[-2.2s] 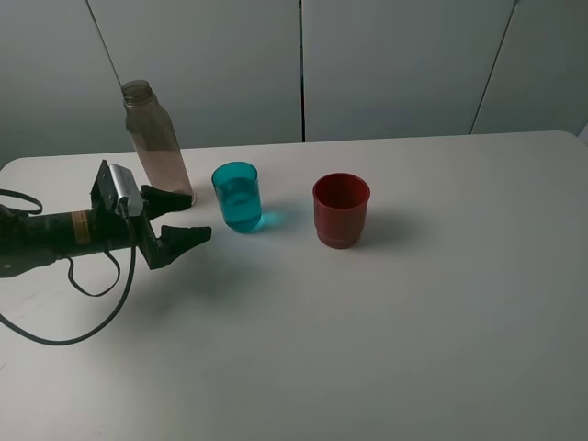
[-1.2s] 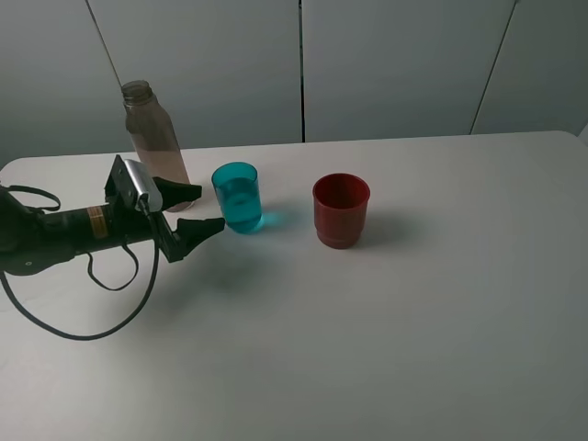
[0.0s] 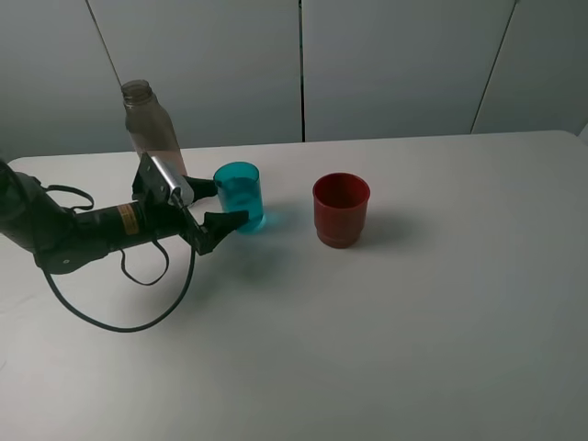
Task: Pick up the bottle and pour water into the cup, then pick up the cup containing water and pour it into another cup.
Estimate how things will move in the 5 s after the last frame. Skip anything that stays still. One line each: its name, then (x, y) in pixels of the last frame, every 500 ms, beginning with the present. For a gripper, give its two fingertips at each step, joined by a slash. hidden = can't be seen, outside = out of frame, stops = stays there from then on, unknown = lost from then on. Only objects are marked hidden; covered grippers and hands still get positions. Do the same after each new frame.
black robot gripper: (249, 216)/(220, 187) (253, 207)/(226, 179) (260, 204)/(233, 176) (266, 197)/(236, 169) (266, 196)/(238, 168) (269, 201)/(240, 174) (271, 200)/(242, 173) (273, 200)/(243, 173) (274, 204)/(245, 176) (277, 197)/(249, 171) (276, 195)/(250, 172)

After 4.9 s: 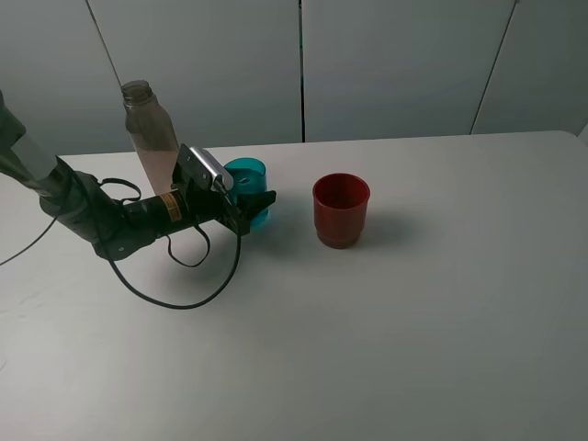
teal translucent cup: (246, 193) (246, 188) (246, 177) (248, 147) (268, 126) (291, 111) (301, 111) (308, 118) (310, 121) (312, 125) (315, 129)
black robot gripper: (276, 196)/(250, 173) (276, 191)/(250, 168) (276, 181)/(251, 158) (280, 153)/(250, 130) (298, 137)/(269, 114) (319, 130)/(296, 102) (326, 136)/(309, 101) (332, 146)/(319, 102) (333, 151)/(321, 104) (334, 155)/(324, 105) (334, 160)/(327, 107)

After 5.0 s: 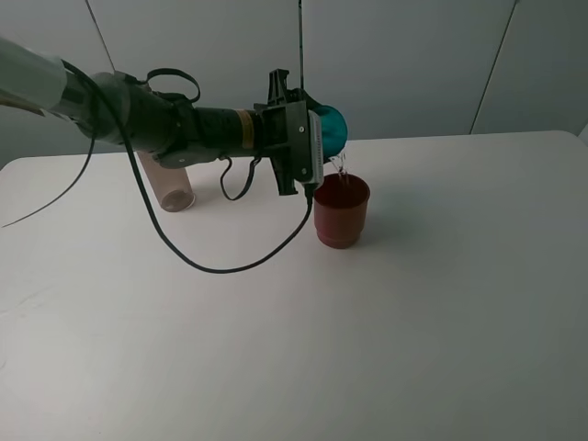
teal translucent cup: (315, 130) (313, 133) (317, 135) (320, 128) (320, 128) (323, 128) (331, 128) (334, 128) (335, 130) (337, 132) (339, 135)
black robot gripper: (334, 160)/(327, 107) (331, 163)/(329, 111) (332, 165)/(334, 113) (332, 159)/(338, 106) (329, 158)/(338, 106) (329, 159)/(341, 108) (332, 158)/(350, 107) (332, 157)/(355, 109) (330, 156)/(358, 111) (330, 154)/(363, 115) (329, 152)/(368, 118)

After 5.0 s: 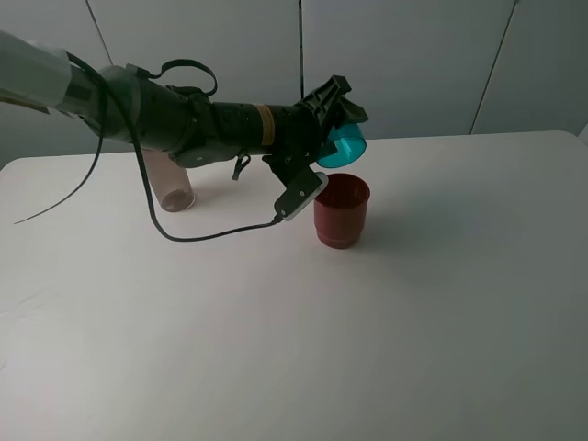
teal translucent cup: (339, 135) (343, 118) (304, 107) (281, 125) (265, 158) (255, 180) (252, 188) (248, 196) (249, 202) stops
black robot gripper: (329, 152)/(368, 118) (347, 144)/(366, 92) (324, 141)/(310, 90) (306, 146)/(279, 111) (295, 173)/(265, 145) (284, 191)/(259, 161) (283, 195)/(259, 169) (279, 202)/(255, 178) (279, 206)/(255, 181) (280, 202)/(254, 172) (280, 196)/(252, 164)

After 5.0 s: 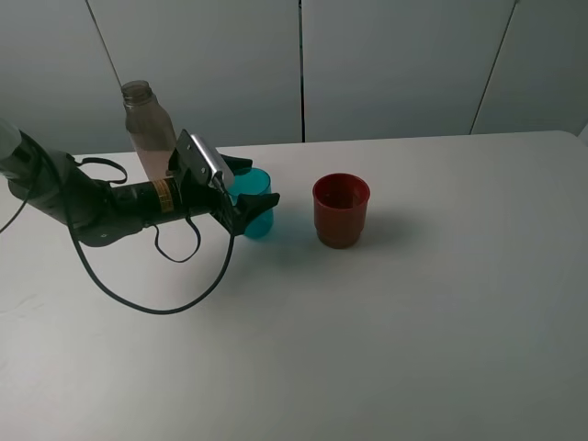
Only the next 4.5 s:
black robot gripper: (280, 198)/(253, 164) (278, 185)/(249, 153) (271, 150)/(238, 119) (246, 103)/(209, 76) (191, 73)/(154, 44) (101, 102)/(63, 65) (39, 136)/(3, 103) outside outside outside

